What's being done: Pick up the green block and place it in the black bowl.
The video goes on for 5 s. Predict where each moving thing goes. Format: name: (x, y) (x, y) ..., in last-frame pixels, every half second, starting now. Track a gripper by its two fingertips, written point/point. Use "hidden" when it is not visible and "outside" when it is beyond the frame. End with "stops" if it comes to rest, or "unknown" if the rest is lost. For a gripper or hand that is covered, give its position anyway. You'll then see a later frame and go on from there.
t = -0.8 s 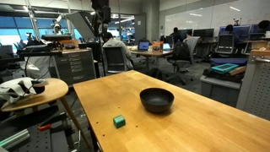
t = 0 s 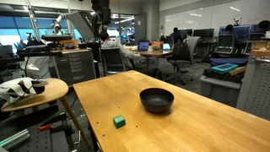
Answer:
gripper: (105, 35)/(97, 38) (104, 43)/(97, 44) (105, 55)/(99, 55) (102, 67)/(97, 66) (104, 83)/(99, 80) (112, 100)/(107, 94) (118, 110)/(112, 102) (120, 118)/(114, 109) (121, 123)/(115, 113) (121, 127)/(116, 119) (120, 124)/(117, 120)

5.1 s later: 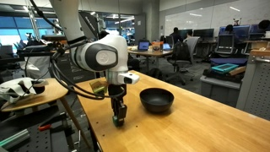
green block: (119, 120) (123, 107) (128, 94) (133, 82) (143, 86) (152, 90) (158, 97) (161, 99) (161, 103) stops
gripper: (120, 124)/(117, 120) (119, 118)/(116, 114) (124, 99)/(120, 96) (137, 85)/(132, 84) (150, 86)/(145, 85) (157, 93)/(151, 91) (163, 101)/(157, 98) (165, 101)/(159, 98) (166, 98)/(156, 91) (156, 85)/(147, 79) (145, 67)/(137, 63)

